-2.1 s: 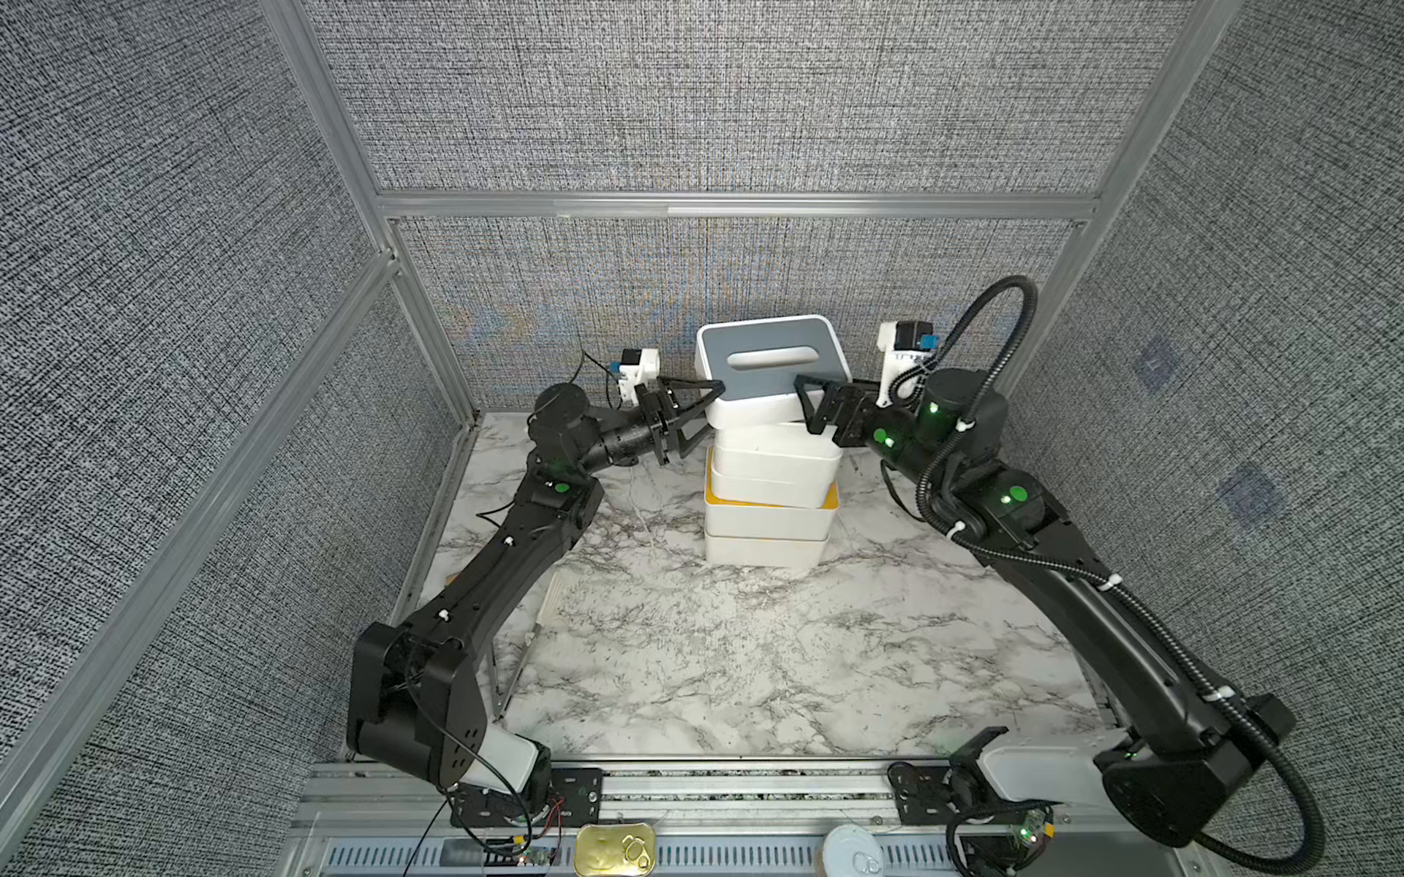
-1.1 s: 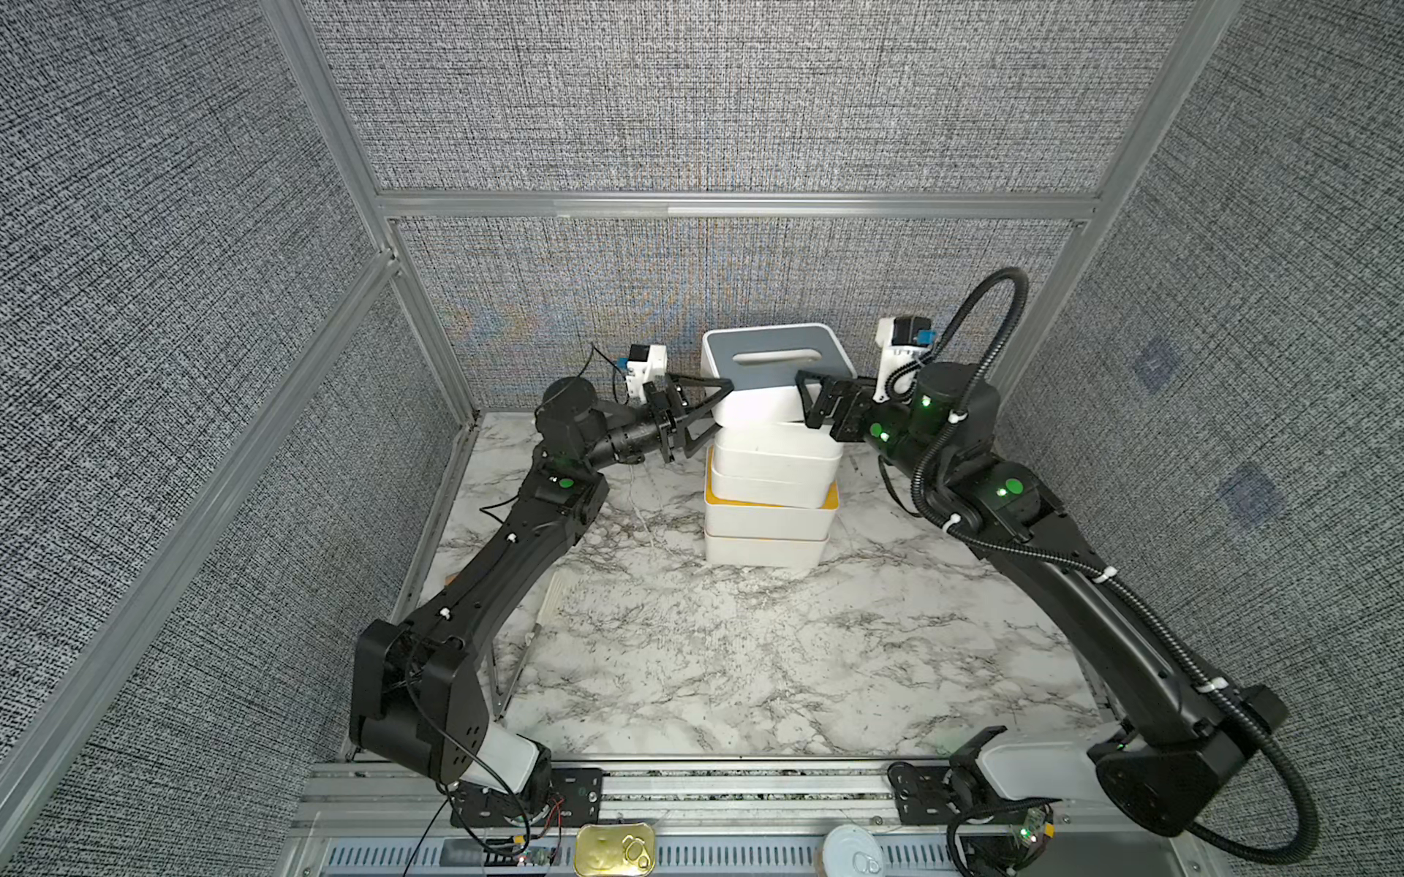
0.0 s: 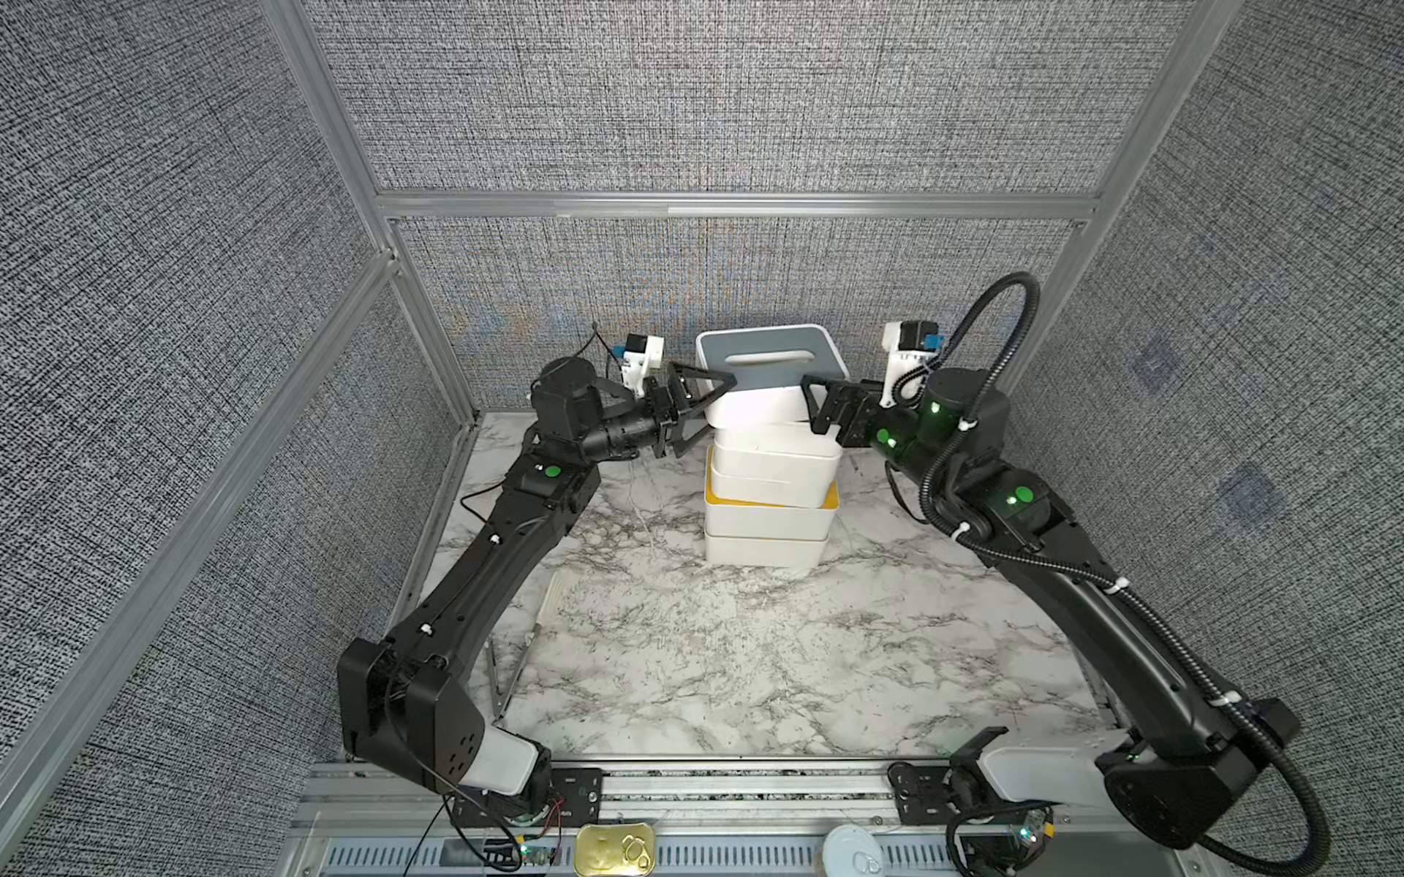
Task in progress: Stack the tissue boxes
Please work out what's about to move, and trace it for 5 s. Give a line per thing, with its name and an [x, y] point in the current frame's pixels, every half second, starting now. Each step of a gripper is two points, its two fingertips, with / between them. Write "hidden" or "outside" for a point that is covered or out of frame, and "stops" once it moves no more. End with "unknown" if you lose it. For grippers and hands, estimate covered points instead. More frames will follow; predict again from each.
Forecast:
robot's left gripper: [721, 416]/[734, 381] [716, 419]/[733, 384] [699, 422]/[726, 393] [682, 423]/[715, 405] [680, 397]/[715, 385] [689, 389]/[722, 376] [701, 383]/[734, 371] [709, 377]/[742, 366] [711, 376]/[745, 364] [696, 389]/[733, 381] [713, 384]/[746, 376]
robot's right gripper: [805, 379]/[860, 383] [807, 379]/[863, 382] [830, 372]/[887, 373] [838, 375]/[886, 374] [819, 388]/[858, 385] [813, 388]/[850, 384] [807, 397]/[843, 390] [816, 404]/[851, 396] [820, 406]/[856, 398] [817, 391]/[857, 385] [812, 394]/[851, 388]

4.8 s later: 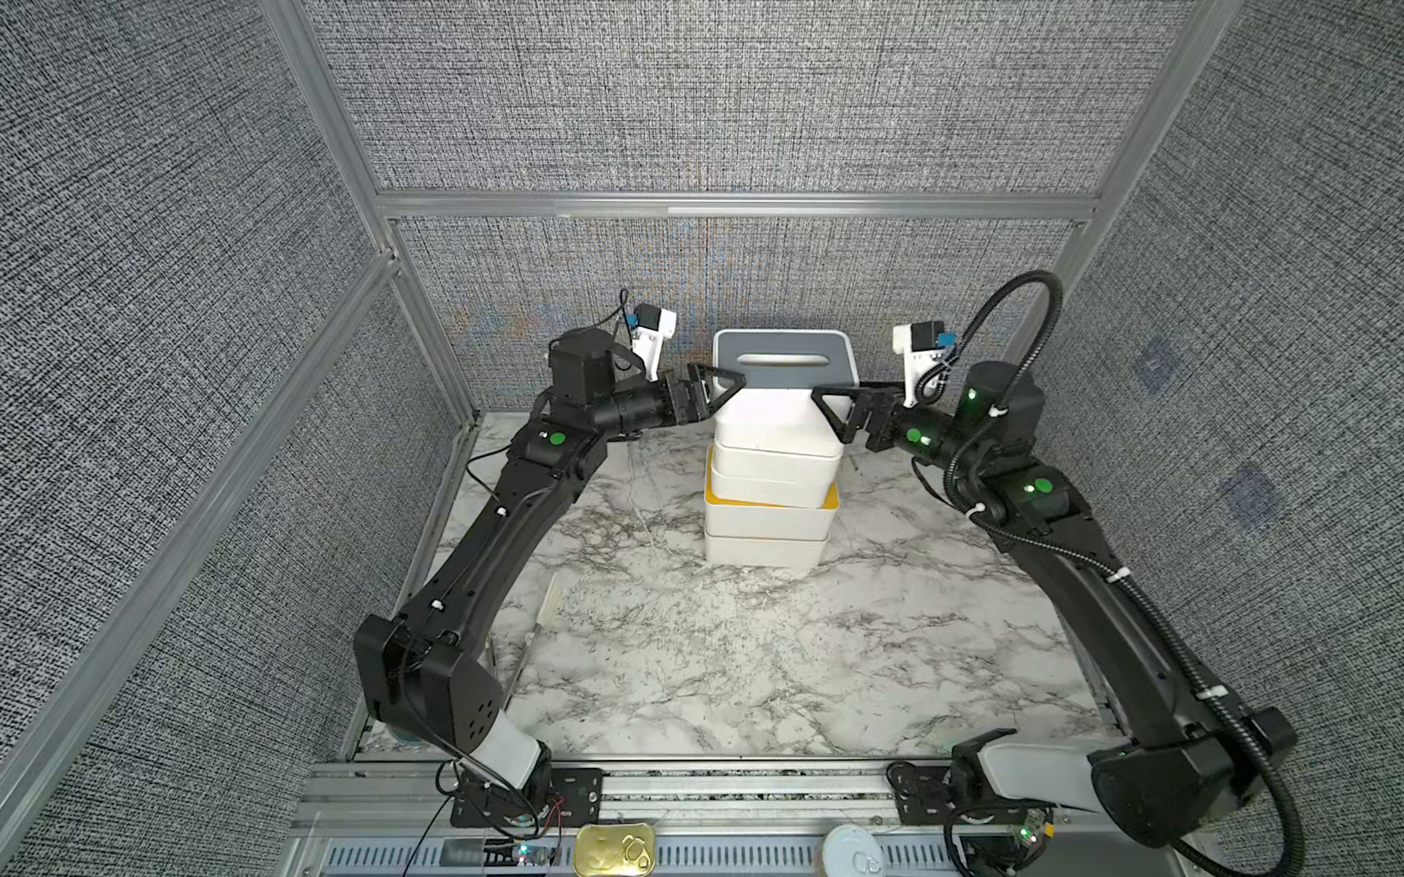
robot's left gripper: [708, 388]/[743, 380] [717, 381]/[750, 373] [720, 379]/[753, 370] [723, 380]/[756, 371] [722, 378]/[756, 369] [717, 372]/[751, 362] [647, 406]/[692, 402] [535, 517]/[595, 505] [470, 563]/[527, 540] [490, 540]/[547, 525] [492, 546]/[551, 533]
robot's right gripper: [814, 392]/[853, 387] [812, 399]/[850, 393] [813, 401]/[851, 394] [816, 393]/[854, 387] [816, 386]/[852, 382] [832, 383]/[872, 380] [891, 402]/[940, 408] [935, 466]/[993, 487] [944, 505]/[998, 529] [940, 518]/[997, 536] [905, 549]/[958, 555]

